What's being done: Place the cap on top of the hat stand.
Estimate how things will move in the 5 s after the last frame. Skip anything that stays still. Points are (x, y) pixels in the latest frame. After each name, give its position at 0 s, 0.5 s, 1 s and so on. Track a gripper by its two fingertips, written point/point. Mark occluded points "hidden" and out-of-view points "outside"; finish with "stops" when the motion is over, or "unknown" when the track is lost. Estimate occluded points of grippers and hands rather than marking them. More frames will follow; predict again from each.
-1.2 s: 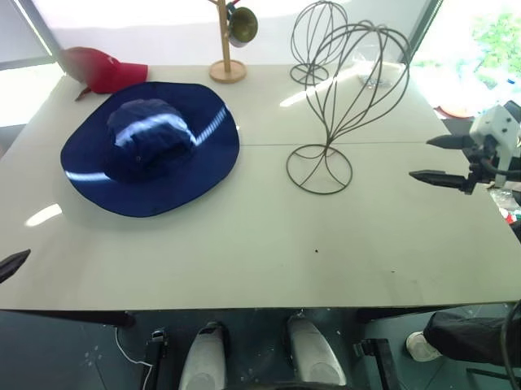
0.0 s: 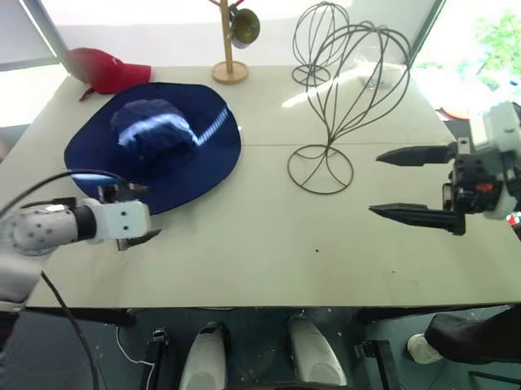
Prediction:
navy wide-brimmed hat: (153, 149) (160, 143) (163, 134) (193, 101) (259, 102) (324, 103) (361, 98) (359, 92) (374, 114) (362, 114) (362, 114)
black wire hat stand: (348, 107) (355, 110) (356, 111) (361, 110) (360, 110) (360, 110) (355, 104) (352, 97) (367, 109) (361, 108) (362, 109)
left gripper: (149, 188)/(162, 230) (169, 173)/(172, 190) (167, 154)/(169, 160) (174, 100)/(176, 105) (223, 105)/(224, 110) (273, 109)/(272, 114) (302, 107)/(300, 111) (303, 95)/(299, 107) (299, 91)/(292, 137) (246, 97)/(252, 152) (214, 117)/(215, 156)
right gripper: (375, 159)/(368, 208) (379, 157)/(366, 204) (394, 143)/(377, 190) (431, 118)/(407, 164) outside outside outside outside outside (495, 145)/(452, 186) (450, 176)/(408, 214)

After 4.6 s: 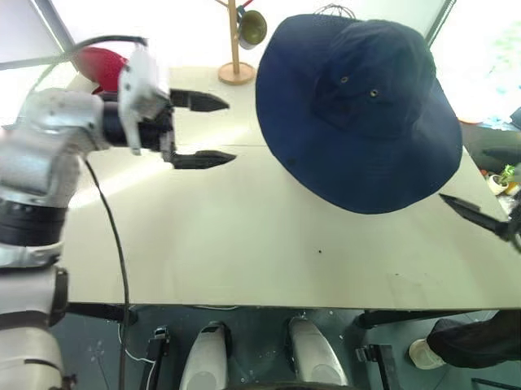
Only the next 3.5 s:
navy wide-brimmed hat: (359, 112) (363, 115) (363, 115) (359, 112) (363, 105) (375, 100) (381, 100) (382, 102)
left gripper: (230, 106)/(237, 156) (210, 120)/(209, 156) (212, 112)/(211, 150) (214, 111)/(213, 150) (218, 112)/(218, 151) (221, 110)/(220, 149) (222, 106)/(221, 146) (222, 105)/(221, 145)
right gripper: (482, 151)/(439, 193) (442, 182)/(400, 219) (415, 179)/(383, 210) (407, 184)/(394, 199) (430, 166)/(429, 172) (459, 148)/(459, 155) (469, 135)/(451, 166) (462, 137)/(438, 178)

